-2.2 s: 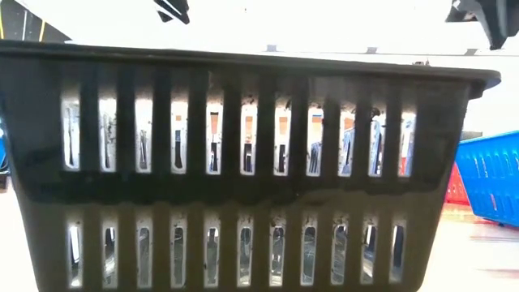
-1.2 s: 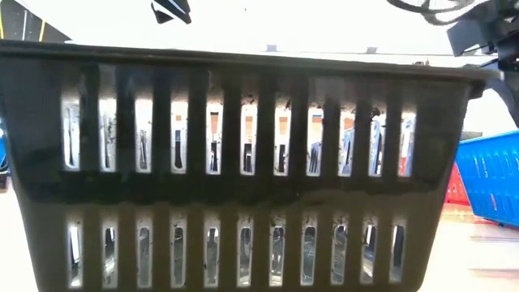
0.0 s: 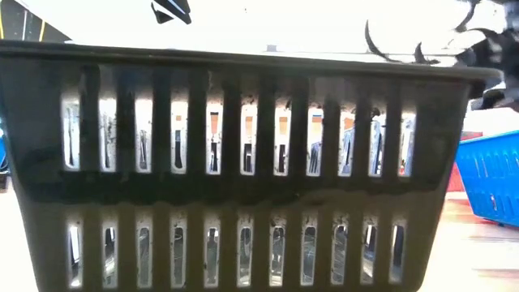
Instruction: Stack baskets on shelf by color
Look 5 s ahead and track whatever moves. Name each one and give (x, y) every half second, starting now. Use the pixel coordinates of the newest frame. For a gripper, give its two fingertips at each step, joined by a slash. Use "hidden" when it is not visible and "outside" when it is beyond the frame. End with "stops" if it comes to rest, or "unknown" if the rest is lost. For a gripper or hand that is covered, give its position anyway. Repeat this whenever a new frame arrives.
red slotted plastic basket: (454, 163) (450, 95) (370, 31) (303, 25) (276, 36) (272, 58) (273, 84) (273, 100) stops
robot's left gripper: (188, 17)/(188, 8) (187, 17)/(186, 9) (188, 22)/(186, 15) (187, 28)/(186, 24) (176, 34)/(177, 29) (171, 36)/(173, 31) (171, 36)/(173, 31) (171, 36)/(173, 31) (171, 36)/(173, 31) (171, 36)/(173, 31) (163, 38)/(165, 33)
robot's right gripper: outside (465, 71)/(465, 71) (367, 8)/(367, 8) (305, 7)/(305, 7) (280, 33)/(280, 33) (283, 73)/(283, 73) (282, 87)/(282, 87) (284, 89)/(284, 89) (282, 89)/(282, 89) (279, 89)/(280, 88) (280, 72)/(282, 72)

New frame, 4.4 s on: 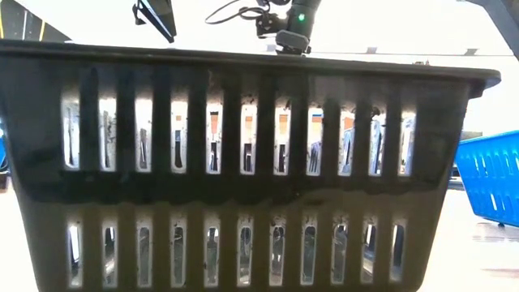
robot's left gripper: (171, 36)/(173, 31) (169, 37)/(171, 32) (152, 28)/(151, 23) (130, 29)/(126, 21) (124, 30)/(120, 20) outside outside (116, 14)/outside (82, 49)/(71, 41) (80, 53)/(70, 46) (86, 54)/(78, 48)
robot's right gripper: (281, 89)/(281, 89) (280, 79)/(281, 79) (286, 54)/(288, 55) (284, 32)/(288, 36) (286, 10)/(291, 18) (292, 7)/(296, 14) outside/(296, 4) outside outside outside outside

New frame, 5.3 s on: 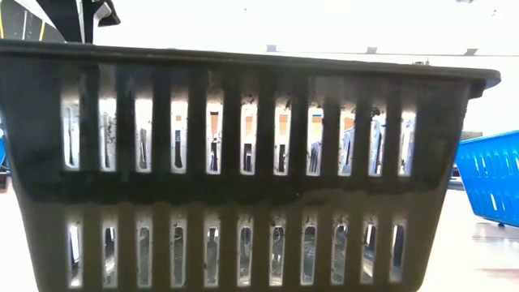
black slotted plastic basket: (239, 169) (239, 169) (243, 169) (243, 152) (191, 77) (195, 42) (203, 29) (211, 37) (216, 53) (215, 62) (213, 73)
robot's left gripper: (88, 54)/(80, 49) (88, 54)/(80, 48) (88, 54)/(80, 48) (88, 54)/(80, 48) (87, 54)/(79, 49) (91, 42)/(84, 35) (102, 28)/(100, 22) (115, 35)/(116, 32) (124, 42)/(125, 39) (127, 46)/(130, 44) (128, 47)/(131, 46)
robot's right gripper: outside outside/(287, 2) (400, 157)/(334, 173) (354, 147)/(351, 149) outside outside (235, 2)/(235, 2) (225, 18)/(225, 18) (227, 41)/(227, 41) (230, 60)/(230, 60) (227, 70)/(227, 70)

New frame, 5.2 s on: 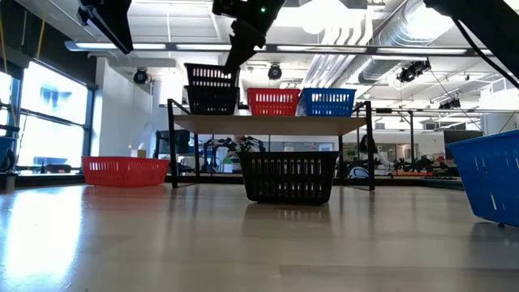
black slotted plastic basket: (212, 79) (212, 87) (212, 98) stops
red slotted plastic basket: (125, 171) (125, 171) (125, 171) (125, 171) (125, 171) (125, 171) (125, 171) (125, 171) (123, 163) (123, 128) (123, 93)
robot's left gripper: (127, 47)/(130, 45) (127, 48)/(130, 45) (127, 47)/(128, 44) (116, 62)/(109, 60) (111, 111)/(103, 113) (114, 133)/(106, 136) (108, 147)/(98, 150) (106, 157)/(97, 160) (93, 163)/(92, 163) (81, 149)/(81, 149) (95, 96)/(94, 96)
robot's right gripper: (226, 72)/(226, 72) (227, 73)/(228, 72) (227, 47)/(228, 46) (251, 20)/(254, 17) outside stops

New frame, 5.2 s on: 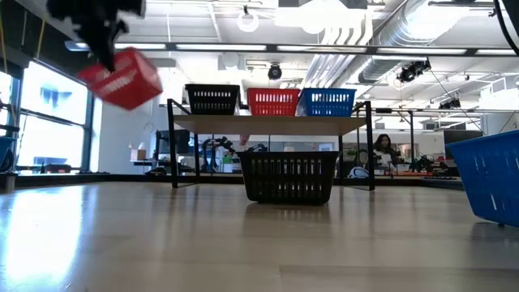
red slotted plastic basket: (122, 79) (159, 55) (195, 32) (218, 35) (224, 26) (216, 24) (219, 26) (229, 27) (232, 31) (234, 31) (238, 29)
robot's left gripper: (111, 67)/(111, 67) (166, 16)/(166, 16) (186, 28)/(186, 28) (211, 30)/(211, 30) (227, 13)/(227, 13) (202, 18)/(202, 18) (195, 24)/(195, 24) (200, 25)/(200, 25) (202, 27)/(202, 27) (203, 26)/(203, 26) (208, 24)/(206, 25)
robot's right gripper: outside (284, 0)/(289, 1) outside outside outside/(278, 2) outside outside outside/(265, 6) (259, 11)/(265, 17) (264, 24)/(270, 29) (267, 30)/(267, 30)

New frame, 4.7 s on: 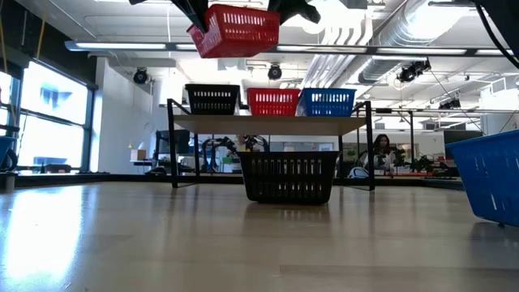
red slotted plastic basket: (235, 31) (239, 28) (251, 45) (267, 58) (279, 57) (282, 60) (279, 70) (277, 80) (276, 87) (274, 93) (273, 97)
robot's left gripper: (205, 25)/(205, 25) (210, 23)/(204, 26) (213, 14)/(203, 25) (210, 15)/(203, 24) (206, 23)/(204, 25) (203, 26)/(204, 24) (202, 26)/(205, 24) (202, 26)/(205, 24) (202, 26)/(205, 24) (197, 29)/(199, 28) (172, 43)/(171, 42)
robot's right gripper: (266, 28)/(268, 30) (268, 31)/(268, 31) (279, 40)/(279, 40) (284, 50)/(284, 50) (285, 46)/(285, 46) (282, 59)/(282, 59) (279, 71)/(279, 71) (279, 74)/(279, 74) (279, 75)/(278, 77) (287, 67)/(287, 70) (296, 49)/(297, 54)

